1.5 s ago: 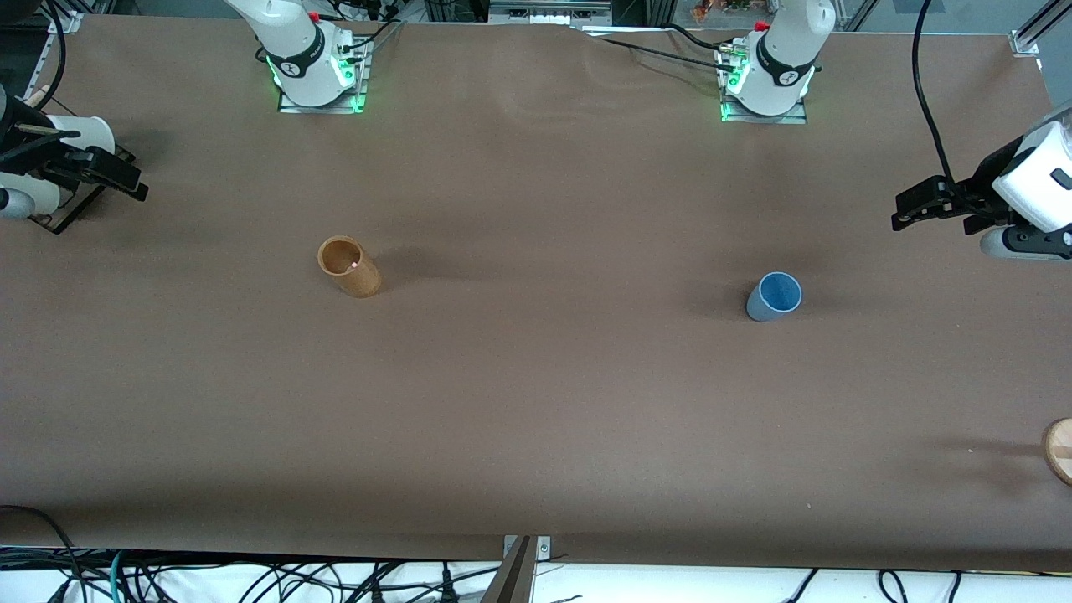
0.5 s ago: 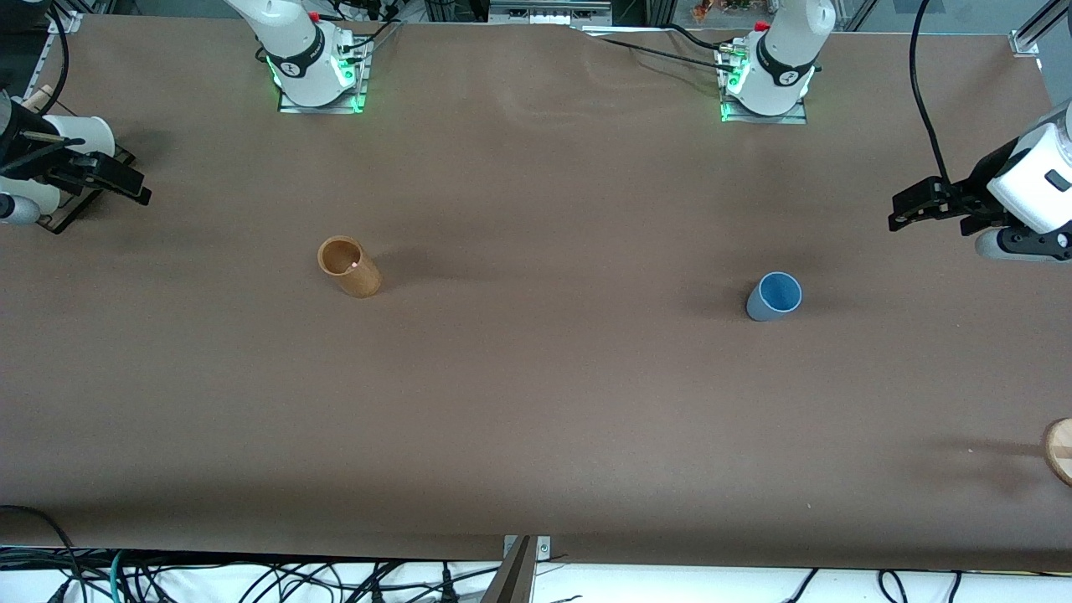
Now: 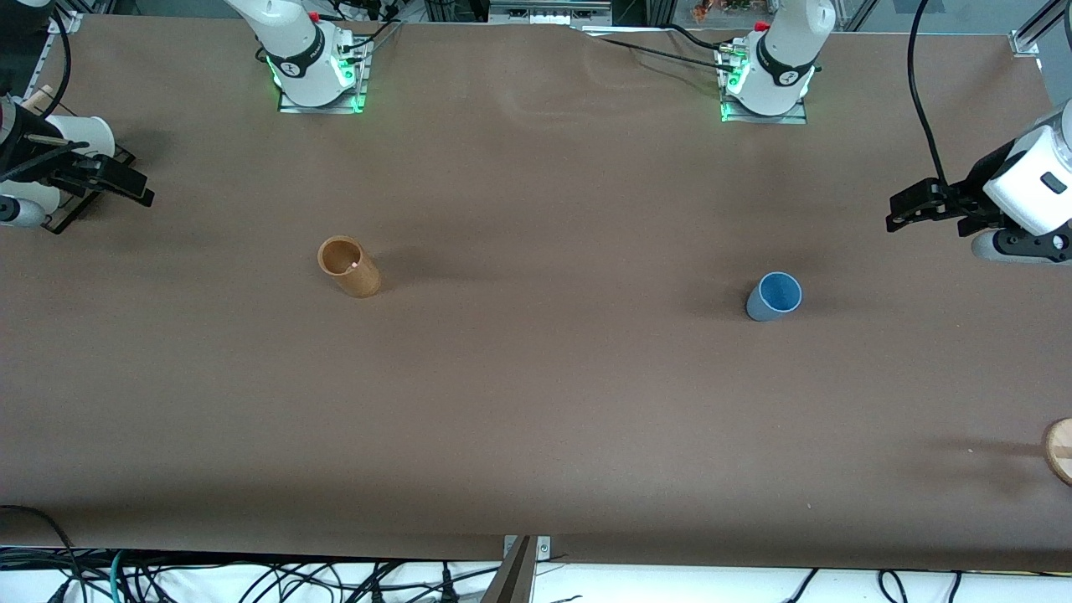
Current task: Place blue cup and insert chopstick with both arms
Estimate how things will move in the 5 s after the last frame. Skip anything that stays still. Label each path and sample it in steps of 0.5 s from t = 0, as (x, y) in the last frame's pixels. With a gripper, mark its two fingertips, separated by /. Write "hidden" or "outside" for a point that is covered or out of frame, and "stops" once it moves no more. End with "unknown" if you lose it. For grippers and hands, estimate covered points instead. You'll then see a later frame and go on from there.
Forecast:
robot's left gripper: (890, 225)/(956, 229) (887, 226)/(953, 231) (859, 253)/(919, 257) (805, 295)/(858, 301) (757, 303)/(807, 311) (742, 296)/(789, 304) (735, 288)/(780, 295) (740, 291)/(765, 294) (754, 295)/(757, 295) (699, 293)/(702, 293) (599, 278)/(602, 278)

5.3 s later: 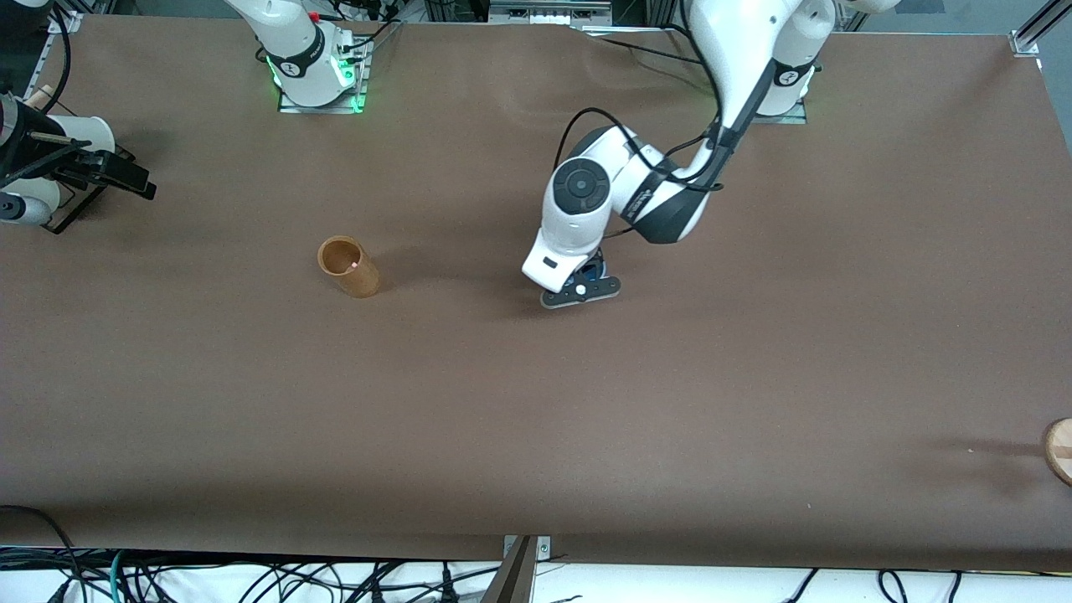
robot's left gripper: (560, 276)/(563, 276) (551, 282)/(554, 281) (532, 289)/(561, 282) (561, 271)/(611, 256) (707, 253)/(767, 247) (833, 239)/(898, 244) (900, 236)/(967, 240) (890, 231)/(957, 236) stops
robot's right gripper: (89, 184)/(151, 193) (89, 184)/(151, 193) (92, 184)/(154, 193) (166, 201)/(228, 182) (244, 263)/(284, 222) (315, 272)/(346, 230) (335, 280)/(359, 248) (349, 273)/(355, 265) (348, 268)/(351, 265) (320, 255)/(323, 251) (382, 252)/(386, 248)

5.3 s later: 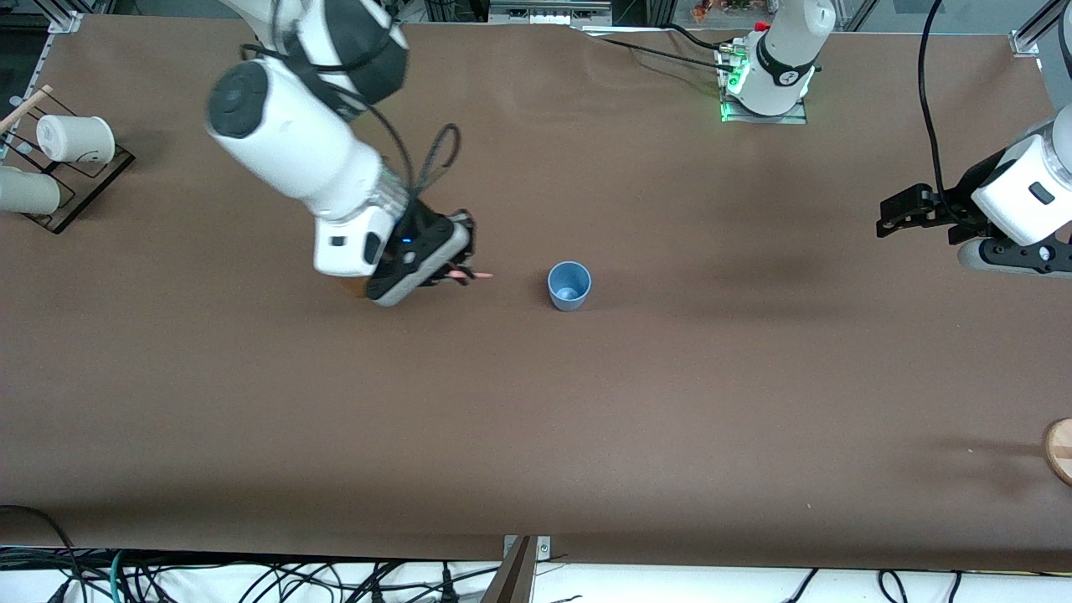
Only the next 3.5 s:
pink chopstick: (469, 275) (544, 270) (561, 279) (572, 294) stops
robot's right gripper: (461, 280)/(465, 276) (541, 273)/(546, 270) (555, 272)/(559, 269) (555, 284)/(571, 274) (482, 268)/(534, 242) (296, 212)/(362, 206) (121, 207)/(187, 219) (86, 195)/(151, 200)

